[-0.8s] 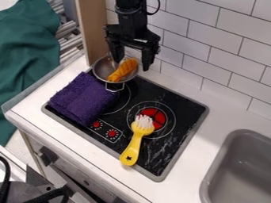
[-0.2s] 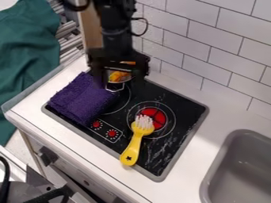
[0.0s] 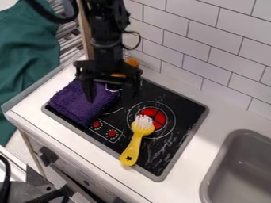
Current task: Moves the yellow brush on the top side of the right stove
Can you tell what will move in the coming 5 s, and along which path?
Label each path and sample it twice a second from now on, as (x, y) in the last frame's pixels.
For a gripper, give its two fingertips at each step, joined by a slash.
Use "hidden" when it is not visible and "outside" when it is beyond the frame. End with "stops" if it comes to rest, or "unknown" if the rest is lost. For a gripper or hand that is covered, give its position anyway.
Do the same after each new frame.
yellow brush: (137, 139) (137, 139) (137, 139) (138, 138) (139, 137) (146, 132) (179, 110) (173, 102) (169, 97) (168, 95) (167, 92)
black robot gripper: (91, 103)/(127, 108) (108, 122)/(143, 129) (120, 134)/(152, 142) (124, 137)/(150, 143) (128, 139)/(148, 144) (139, 137)/(152, 141) (174, 115)/(182, 118) (169, 108)/(176, 110) (165, 100)/(173, 103) (161, 92)/(174, 98) (157, 85)/(176, 94)

